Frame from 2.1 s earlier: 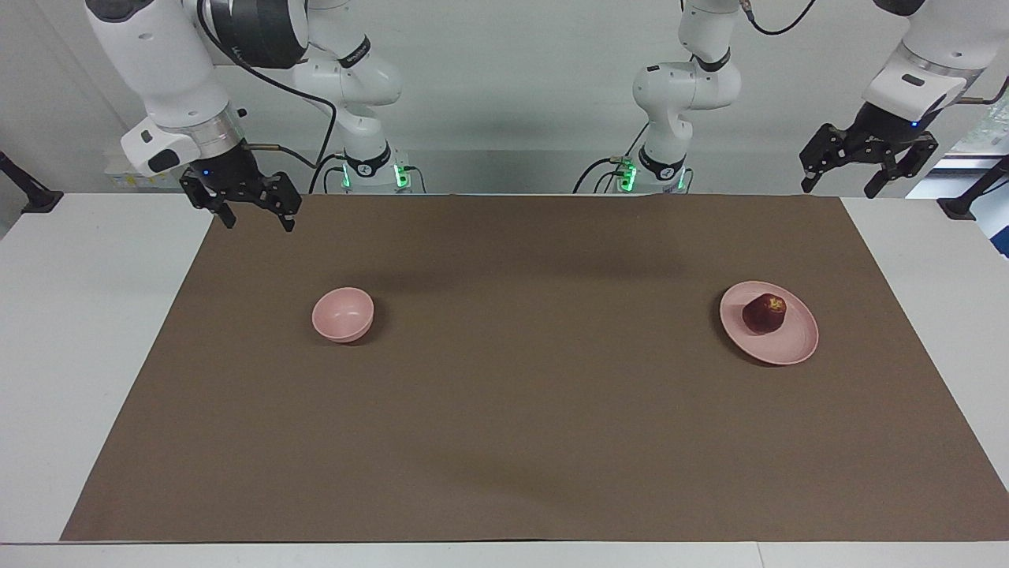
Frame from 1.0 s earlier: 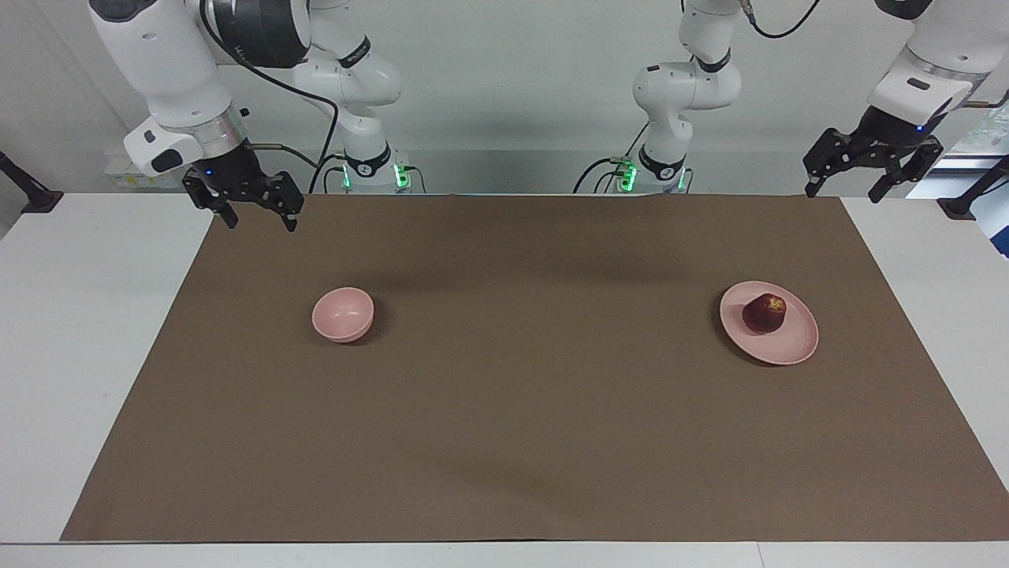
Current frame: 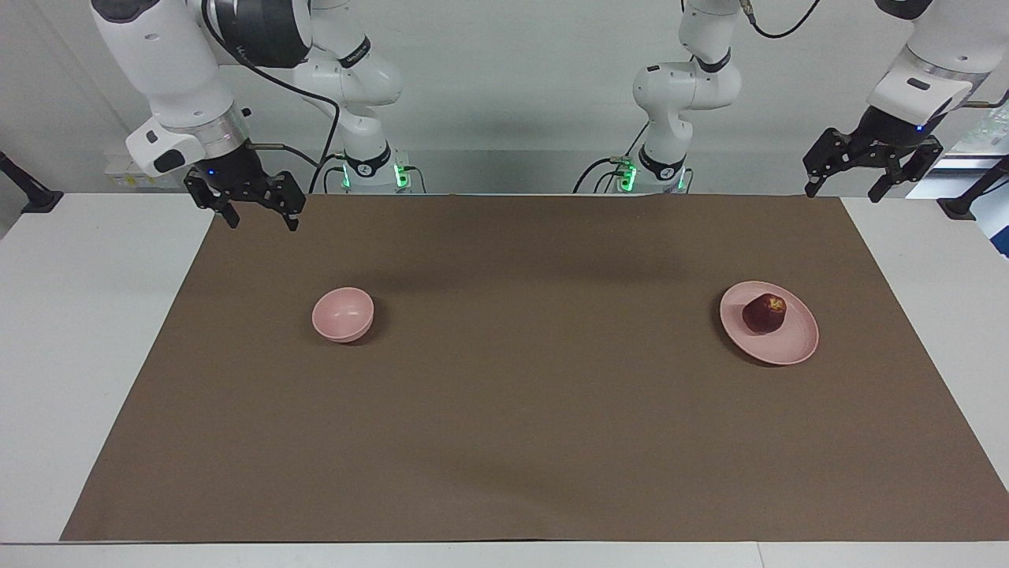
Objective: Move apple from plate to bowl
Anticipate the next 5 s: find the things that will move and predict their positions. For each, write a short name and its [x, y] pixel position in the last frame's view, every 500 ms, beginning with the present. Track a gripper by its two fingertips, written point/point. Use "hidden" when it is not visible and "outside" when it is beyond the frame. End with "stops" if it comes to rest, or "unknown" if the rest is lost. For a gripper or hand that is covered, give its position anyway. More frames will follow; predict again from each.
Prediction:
dark red apple: [765, 312] [765, 312] [765, 312] [765, 312] [765, 312] [765, 312] [765, 312] [765, 312] [738, 303] [676, 298] [622, 293]
robot's left gripper: [813, 193]/[872, 197] [812, 194]/[871, 198] [816, 195]/[874, 198] [789, 226]/[842, 229] [775, 268]/[823, 270] [765, 298]/[810, 300] [756, 314]/[799, 316] [758, 311]/[785, 312] [746, 303]/[770, 304] [687, 299]/[702, 304] [630, 293]/[641, 299]
robot's right gripper: [240, 223]/[294, 226] [238, 208]/[293, 210] [239, 192]/[297, 192] [276, 200]/[327, 197] [349, 215]/[388, 206] [409, 236]/[440, 226] [458, 241]/[491, 231] [463, 239]/[497, 230] [463, 238]/[497, 230] [468, 236]/[500, 236] [480, 237]/[512, 240]

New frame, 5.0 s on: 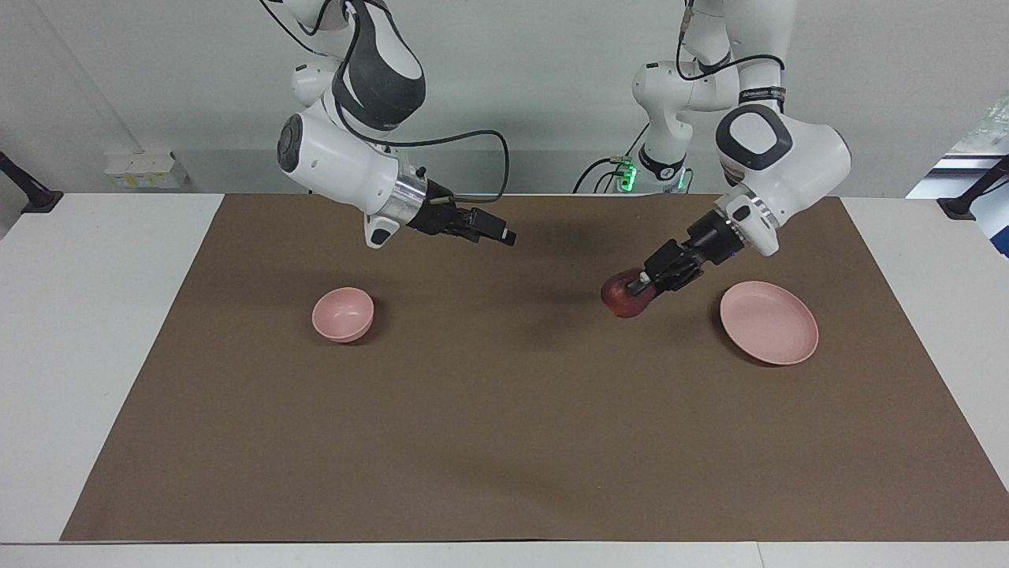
dark red apple: [624, 293] [569, 287] [547, 279] [534, 269] [533, 268] [514, 267] [481, 270] [439, 280] [392, 291] [345, 298] [342, 308]
robot's left gripper: [634, 293]/[645, 299] [571, 281]/[584, 289] [549, 273]/[562, 280] [536, 264]/[549, 272] [538, 265]/[551, 273] [540, 259]/[559, 271] [579, 271]/[609, 281] [663, 283]/[710, 287] [764, 250]/[820, 254] [804, 207]/[863, 210] [800, 205]/[860, 208]
robot's right gripper: [480, 237]/[512, 240] [493, 250]/[520, 267] [515, 255]/[536, 280] [520, 262]/[538, 283] [522, 263]/[538, 282] [500, 266]/[521, 280] [455, 274]/[488, 277] [400, 291]/[438, 286] [344, 300]/[381, 292] [322, 309]/[357, 302] [326, 312]/[358, 306]

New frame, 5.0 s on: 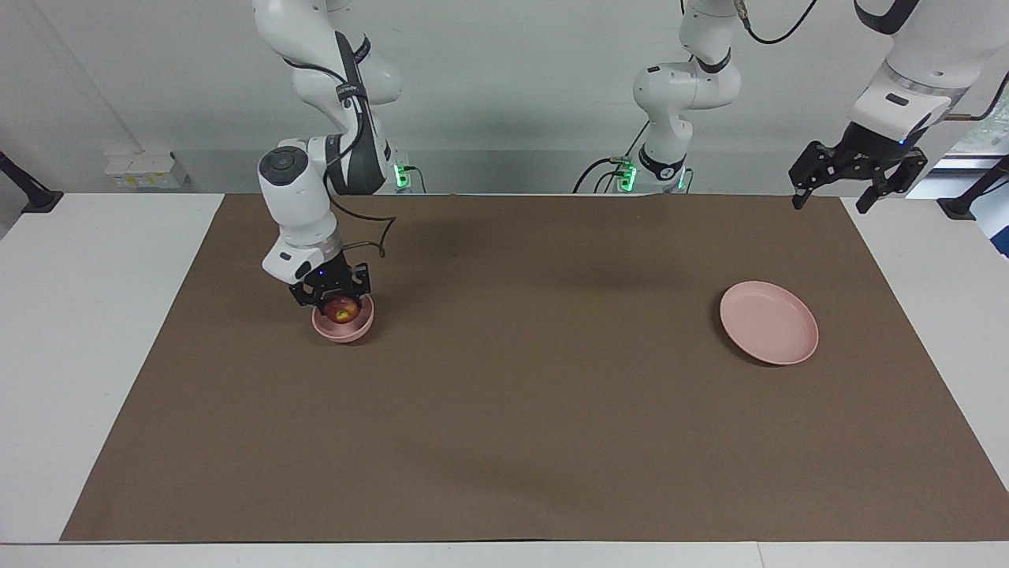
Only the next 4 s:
robot's right gripper: [326, 312]/[358, 305] [326, 314]/[360, 307] [304, 315]/[350, 307] [281, 306]/[330, 304] [263, 281]/[316, 280] [249, 247]/[305, 247] [244, 228]/[301, 229] [241, 219]/[298, 219] [241, 220]/[299, 220]

